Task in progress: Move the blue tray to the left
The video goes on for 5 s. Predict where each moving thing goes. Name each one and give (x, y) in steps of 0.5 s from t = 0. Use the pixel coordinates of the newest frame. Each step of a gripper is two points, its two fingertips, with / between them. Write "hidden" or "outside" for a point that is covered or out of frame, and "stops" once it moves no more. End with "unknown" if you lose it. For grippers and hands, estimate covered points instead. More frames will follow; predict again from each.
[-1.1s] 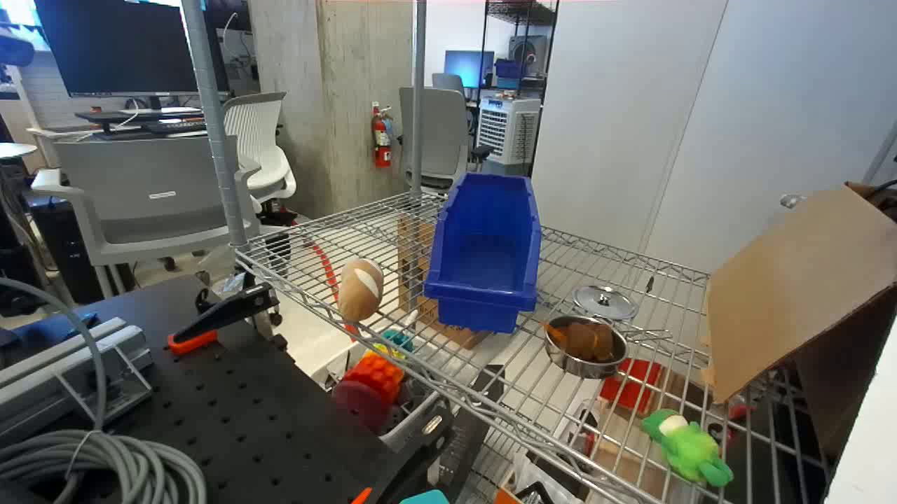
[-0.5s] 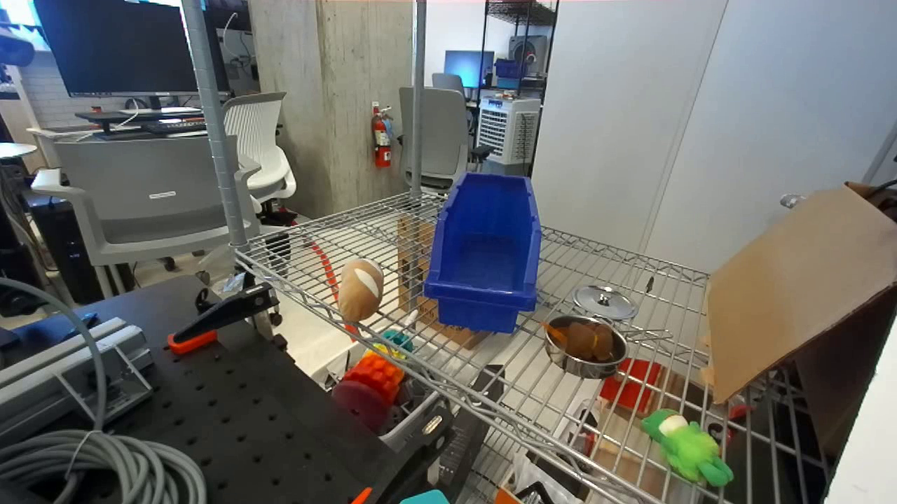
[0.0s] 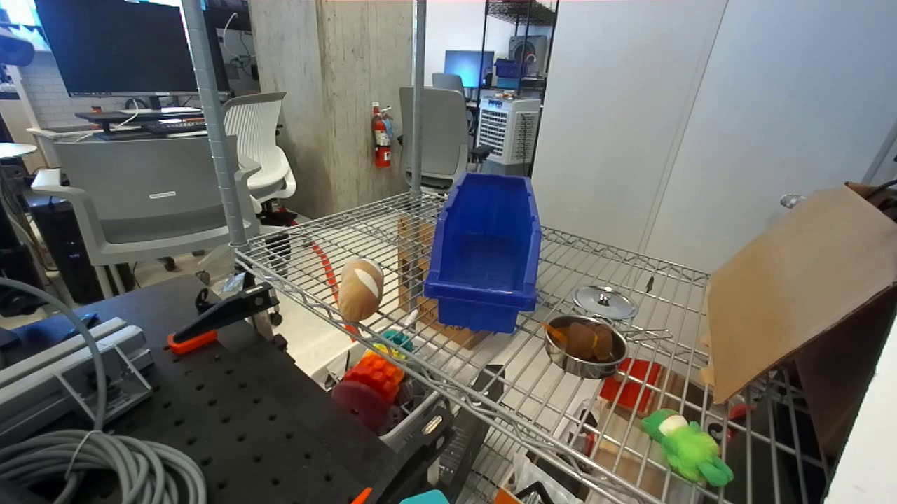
blue plastic tray: (484, 253) (484, 253) (484, 253) (484, 253) (484, 253) (486, 252) (474, 212) (442, 194) (398, 197) (392, 201) (383, 200)
robot gripper: outside outside (414, 74)/(476, 78) (426, 143)/(476, 150) (439, 213)/(476, 223) (464, 215)/(473, 220) (456, 184)/(462, 187) (426, 169)/(431, 171) (388, 172)/(392, 175) (383, 179)/(388, 182) (370, 169)/(394, 177)

